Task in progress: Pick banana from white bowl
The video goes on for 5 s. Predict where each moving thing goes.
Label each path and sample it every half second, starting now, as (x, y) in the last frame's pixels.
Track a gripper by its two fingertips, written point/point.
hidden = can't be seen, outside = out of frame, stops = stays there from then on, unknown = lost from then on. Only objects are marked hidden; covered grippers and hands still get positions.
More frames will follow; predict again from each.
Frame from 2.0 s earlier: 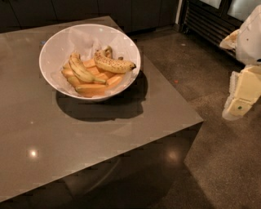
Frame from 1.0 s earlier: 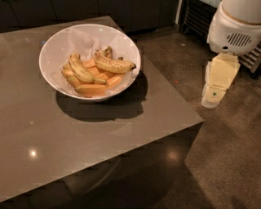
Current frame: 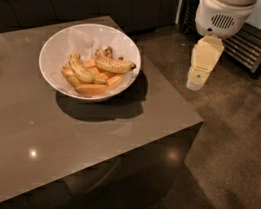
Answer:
robot gripper: (194, 87)/(199, 29) (178, 68)/(185, 14) (167, 63)/(176, 13) (155, 61)/(168, 13) (137, 56)/(151, 12) (119, 52)/(135, 10) (109, 51)/(126, 11) (105, 57)/(124, 19) (104, 64)/(126, 27) (105, 65)/(127, 29) (106, 65)/(127, 33)

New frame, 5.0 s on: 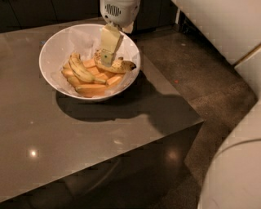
brown-spotted banana: (112, 64) (112, 64) (112, 64) (112, 64) (112, 64) (112, 64) (113, 64) (111, 63) (112, 58) (112, 52) (109, 50)
pale yellow banana: (82, 71) (82, 71) (82, 71) (82, 71) (82, 71) (82, 71) (82, 71) (82, 72) (77, 73) stops
robot gripper: (106, 65)/(127, 33) (104, 68)/(123, 39) (102, 70)/(121, 44) (102, 72)/(119, 48) (101, 74)/(117, 51) (103, 74)/(117, 54) (105, 72)/(114, 58) (105, 72)/(113, 59) (106, 67)/(114, 54) (107, 63)/(115, 49) (104, 61)/(112, 48)

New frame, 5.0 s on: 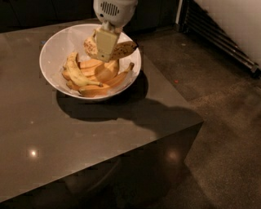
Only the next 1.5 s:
brown-spotted banana: (109, 50) (107, 55) (107, 66) (118, 84)
robot gripper: (104, 61)/(112, 48) (102, 68)/(111, 53) (103, 79)/(112, 63) (112, 101)/(121, 81)

